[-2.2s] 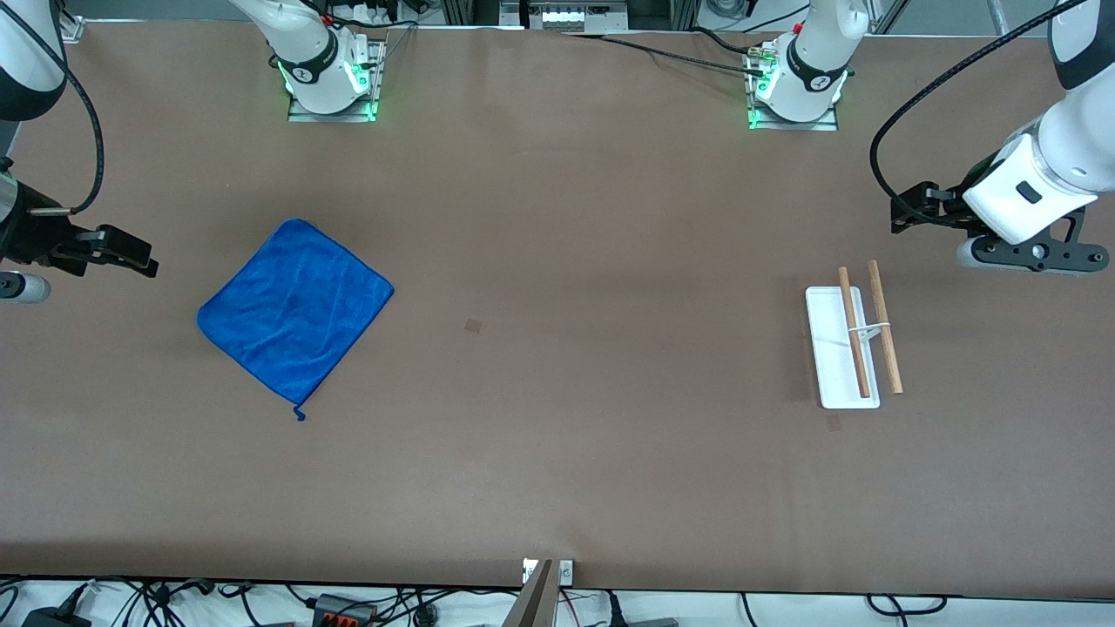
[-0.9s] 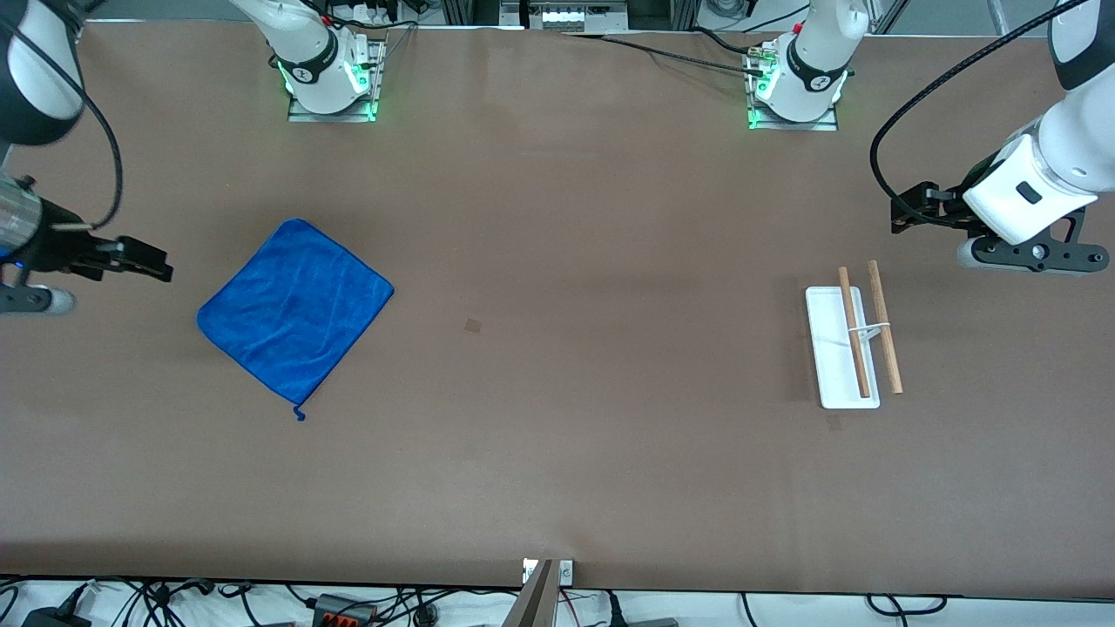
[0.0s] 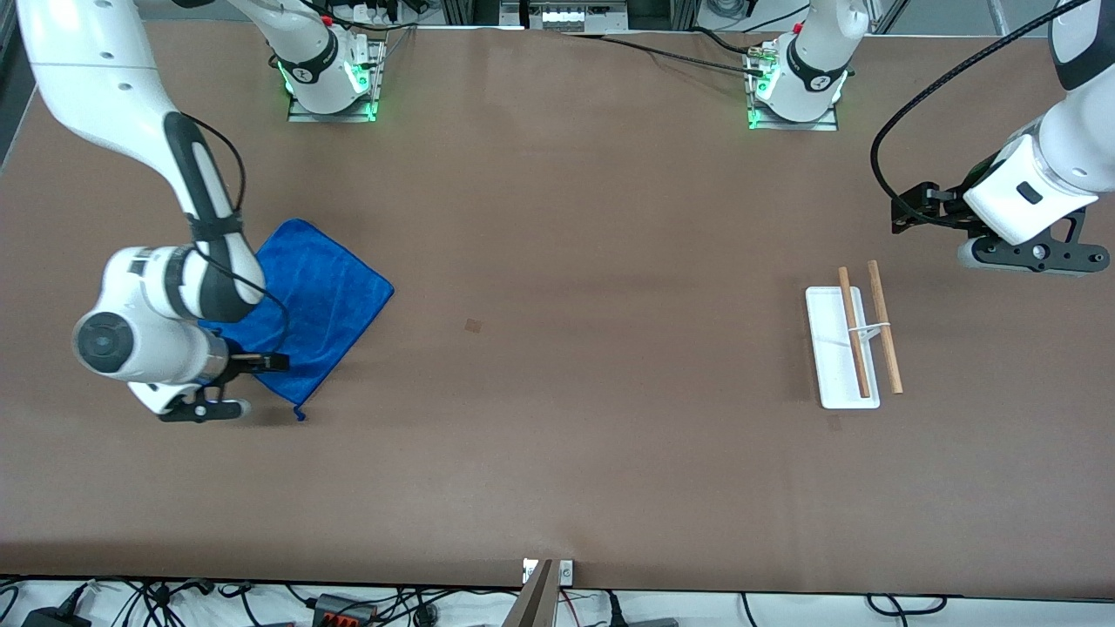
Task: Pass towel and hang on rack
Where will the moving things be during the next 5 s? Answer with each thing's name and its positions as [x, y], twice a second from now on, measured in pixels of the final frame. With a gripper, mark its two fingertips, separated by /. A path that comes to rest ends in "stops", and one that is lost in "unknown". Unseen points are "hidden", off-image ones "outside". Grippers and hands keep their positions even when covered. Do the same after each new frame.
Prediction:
blue towel: [296, 312] [296, 312] [296, 312] [296, 312] [296, 310] [300, 309] [367, 350] [468, 384] [554, 314] [566, 289] [576, 284]
robot's left gripper: [896, 227]/[965, 233] [896, 227]/[965, 233] [896, 227]/[965, 233] [895, 227]/[965, 233] [898, 227]/[967, 233] [898, 228]/[967, 233] [896, 229]/[965, 235] [887, 231]/[955, 238] [829, 270]/[869, 292] [737, 266]/[757, 311] [646, 249]/[656, 311]
robot's right gripper: [232, 368]/[281, 366] [261, 379]/[308, 375] [267, 390]/[313, 387] [273, 387]/[316, 384] [288, 387]/[307, 386] [294, 384]/[295, 384] [332, 376]/[334, 375] [447, 338]/[448, 337] [574, 265]/[575, 264] [587, 229]/[588, 228] [592, 226]/[593, 224]

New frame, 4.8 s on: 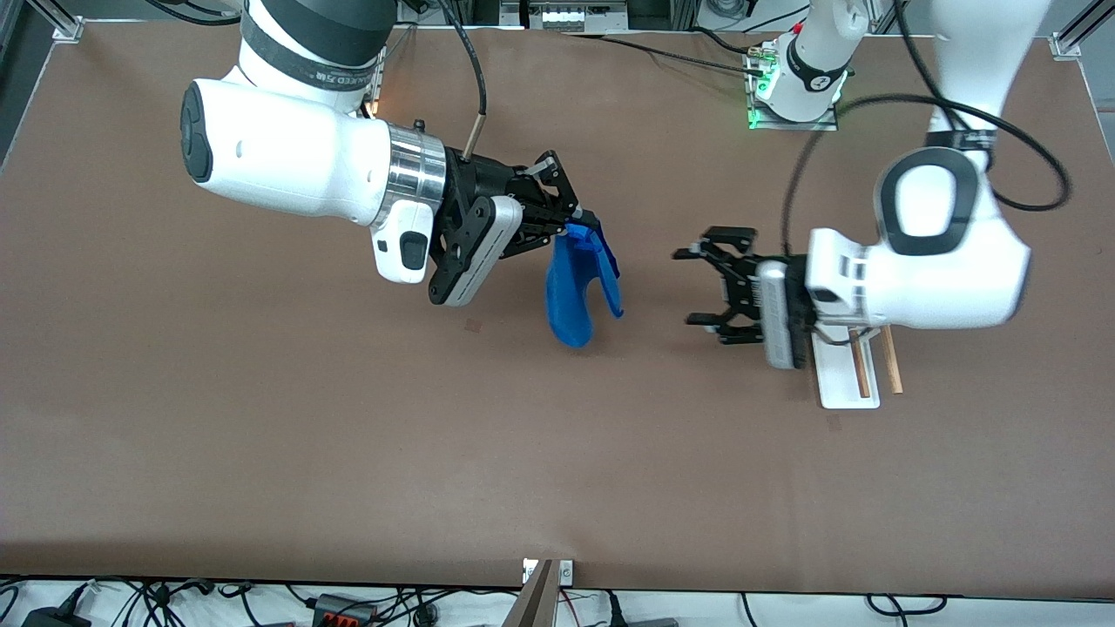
blue towel: [580, 284] [568, 284] [573, 284] [574, 279] [618, 286] [731, 307] [857, 308] [947, 296] [948, 301] [906, 321] [866, 327]
robot's left gripper: [675, 256]/[686, 315] [600, 239]/[607, 303] [573, 233]/[578, 292] [570, 259]/[571, 270] [620, 290]/[620, 292] [761, 303]/[762, 305] [879, 305]/[880, 307] [966, 279]/[967, 281] [982, 286]/[983, 288] [912, 304]/[913, 306] [869, 310]/[870, 312]
robot's right gripper: [592, 225]/[593, 224] [593, 225]/[595, 223] [593, 225]/[595, 223] [594, 225]/[595, 223] [585, 238]/[604, 214] [525, 279]/[573, 230] [394, 320]/[450, 291] [300, 340]/[362, 329] [206, 350]/[271, 350] [109, 327]/[174, 337] [38, 288]/[110, 296]

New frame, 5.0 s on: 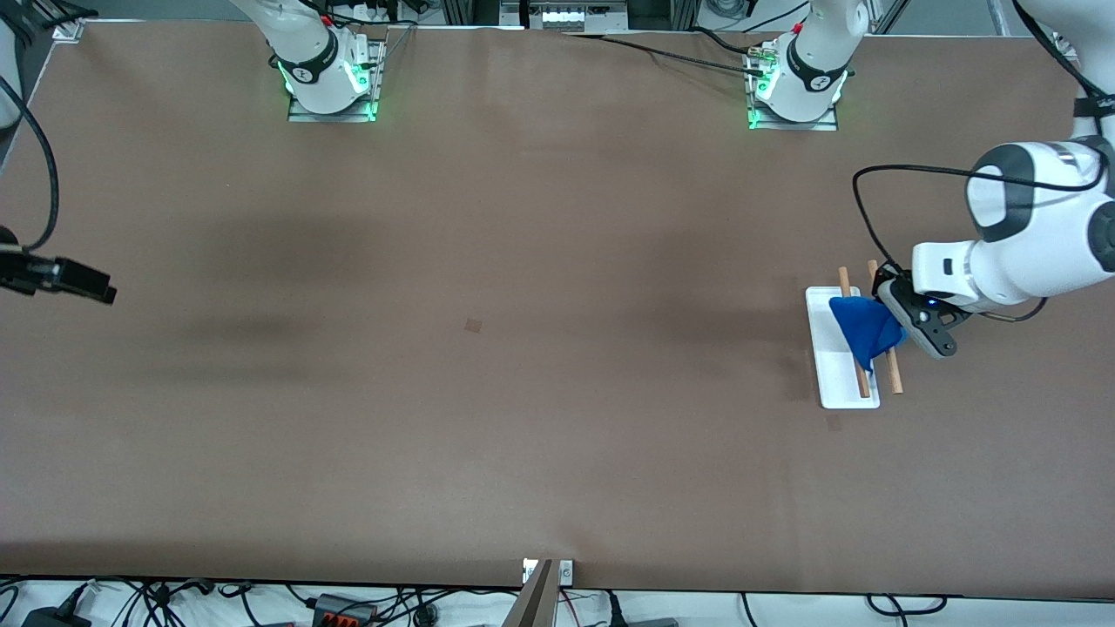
blue towel: [866, 327] [861, 331] [854, 328] [847, 325] stops
robot's left gripper: [869, 310]/[870, 312] [861, 311]/[862, 312] [844, 307]/[854, 317] [859, 309]/[871, 323] [874, 300]/[896, 324] [908, 285]/[953, 319] [913, 270]/[967, 302] [911, 259]/[973, 281] [919, 245]/[987, 251] [918, 234]/[988, 238] [912, 240]/[979, 242]
robot's right gripper: [38, 289]/[110, 297] [51, 266]/[121, 273] [72, 253]/[139, 260] [59, 257]/[129, 264] [59, 258]/[128, 265] [63, 259]/[130, 265] [67, 256]/[134, 262] [73, 253]/[140, 258] stops

